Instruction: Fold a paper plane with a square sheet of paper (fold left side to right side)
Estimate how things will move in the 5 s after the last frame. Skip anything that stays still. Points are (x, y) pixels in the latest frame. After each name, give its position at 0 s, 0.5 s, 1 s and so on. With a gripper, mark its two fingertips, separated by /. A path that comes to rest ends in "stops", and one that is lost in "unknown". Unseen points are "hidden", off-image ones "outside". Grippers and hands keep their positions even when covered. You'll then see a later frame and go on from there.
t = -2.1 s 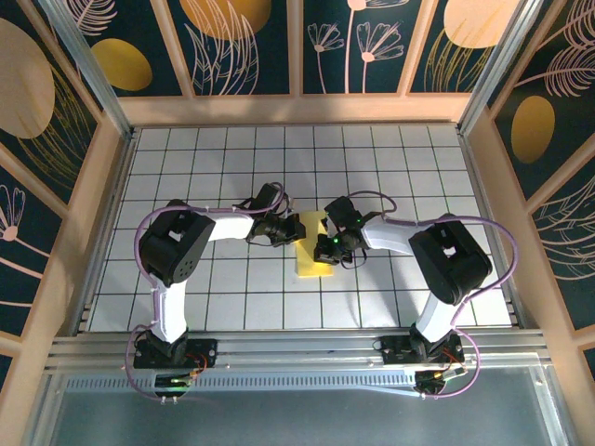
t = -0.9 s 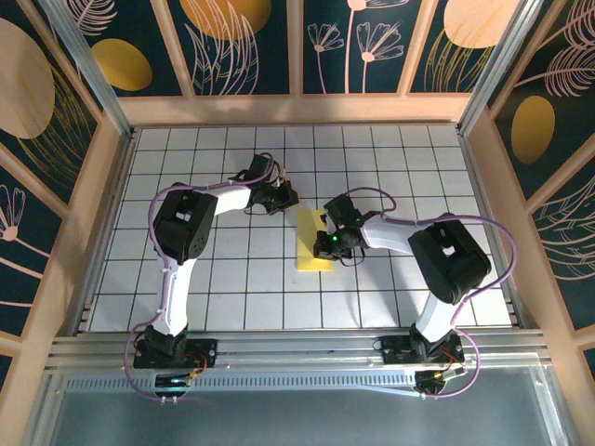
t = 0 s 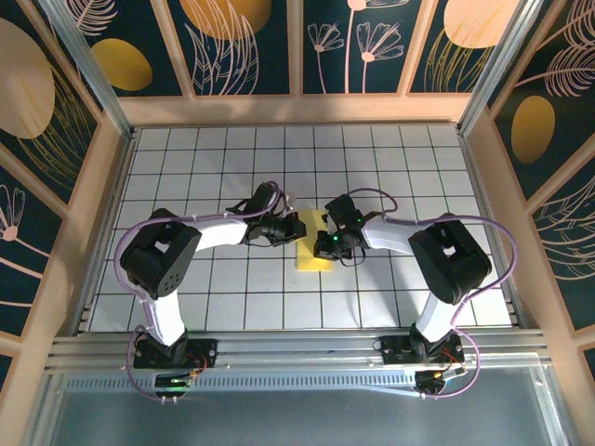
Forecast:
robot's left gripper: (305, 234)/(305, 234) (303, 238)/(303, 238) (302, 238)/(302, 238) (302, 238)/(302, 238) (302, 238)/(302, 238) (302, 238)/(302, 238) (302, 238)/(302, 238) (293, 230)/(301, 227) (308, 245)/(322, 253) (318, 253)/(334, 269) (318, 254)/(327, 264)
robot's right gripper: (317, 257)/(317, 257) (316, 257)/(316, 257) (320, 237)/(327, 240) (325, 259)/(334, 263) (320, 258)/(329, 263) (318, 249)/(326, 254) (320, 238)/(327, 242) (325, 239)/(325, 240) stops

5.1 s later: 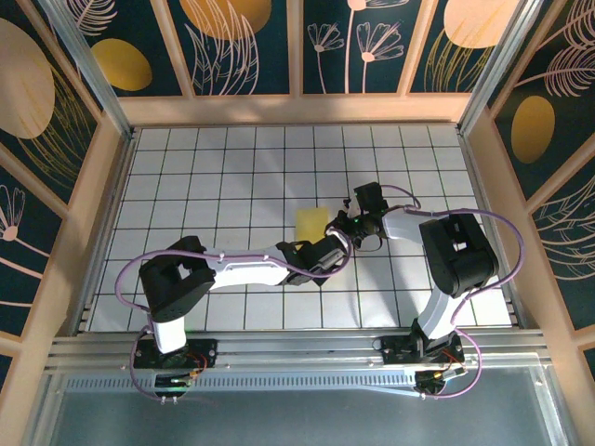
robot's left gripper: (319, 256)/(325, 262) (322, 257)/(322, 257) (317, 250)/(317, 250) (318, 249)/(318, 249) (314, 249)/(314, 249) (309, 248)/(309, 248) (303, 245)/(303, 245) stops
robot's right gripper: (324, 237)/(324, 237) (326, 223)/(330, 226) (343, 234)/(345, 235) (327, 257)/(327, 257) stops

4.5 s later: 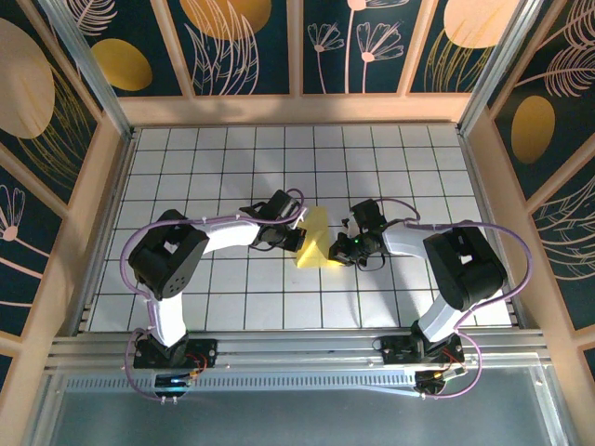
robot's left gripper: (299, 242)/(299, 242) (299, 243)/(299, 243) (299, 243)/(299, 243) (300, 244)/(300, 244) (300, 243)/(300, 243) (300, 243)/(300, 243) (291, 229)/(298, 232) (297, 251)/(300, 250) (302, 260)/(303, 260) stops
robot's right gripper: (329, 260)/(330, 260) (329, 260)/(329, 260) (323, 247)/(324, 247) (310, 241)/(310, 241) (310, 244)/(310, 244) stops

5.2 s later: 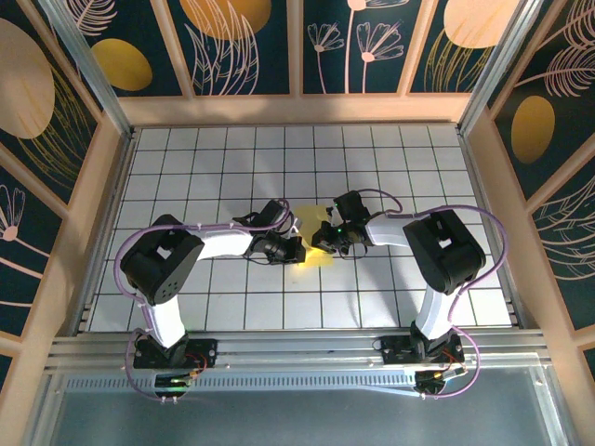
robot's right gripper: (312, 247)/(313, 247) (312, 247)/(313, 247) (312, 247)/(312, 247) (309, 247)/(309, 247) (308, 254)/(308, 254) (308, 252)/(309, 252) (316, 245)/(316, 245) (328, 234)/(328, 234) (332, 223)/(332, 223) (313, 242)/(314, 242) (314, 243)/(314, 243)

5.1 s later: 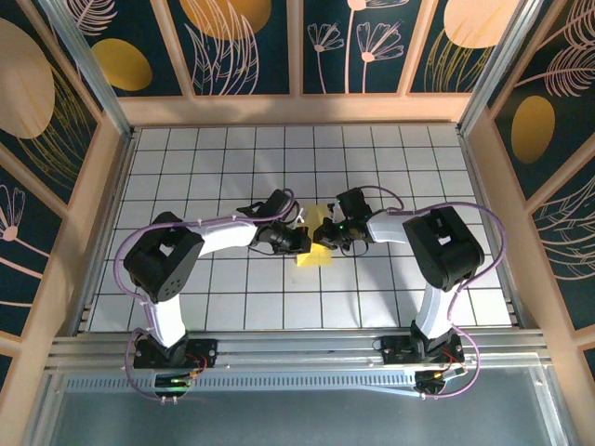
robot's left gripper: (308, 250)/(308, 250) (307, 255)/(307, 255) (304, 259)/(304, 259) (297, 264)/(297, 264) (287, 261)/(291, 261) (289, 239)/(299, 236) (295, 239)/(300, 237) (297, 233)/(297, 233) stops
robot's right gripper: (314, 243)/(314, 243) (314, 243)/(314, 243) (314, 243)/(314, 243) (314, 243)/(314, 243) (313, 241)/(315, 242) (320, 217)/(334, 224) (325, 225)/(339, 233) (318, 232)/(330, 239) (311, 231)/(322, 239) (306, 226)/(315, 234) (305, 224)/(312, 231)

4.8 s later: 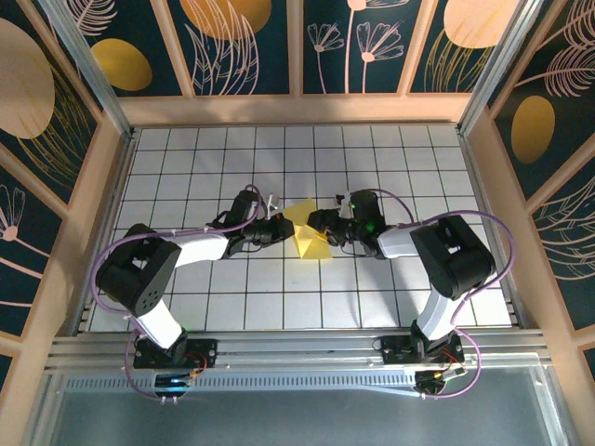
yellow paper: (308, 230) (309, 230) (318, 202) (327, 169) (317, 161) (314, 164) (306, 167) (295, 168) (285, 198) (285, 232) (296, 238)
robot's left gripper: (295, 230)/(295, 230) (292, 232)/(296, 231) (274, 208)/(289, 200) (281, 189)/(286, 181) (305, 185)/(308, 179) (309, 183)/(310, 180) (306, 185)/(306, 185) (292, 186)/(292, 186) (276, 217)/(276, 217) (288, 246)/(288, 246) (312, 247)/(324, 249)
robot's right gripper: (305, 223)/(313, 231) (307, 228)/(310, 231) (319, 208)/(319, 208) (333, 169)/(333, 169) (324, 164)/(324, 164) (318, 167)/(318, 167) (325, 169)/(331, 172) (380, 182)/(397, 191) (387, 187)/(404, 197) (386, 193)/(403, 204) (382, 195)/(398, 206)

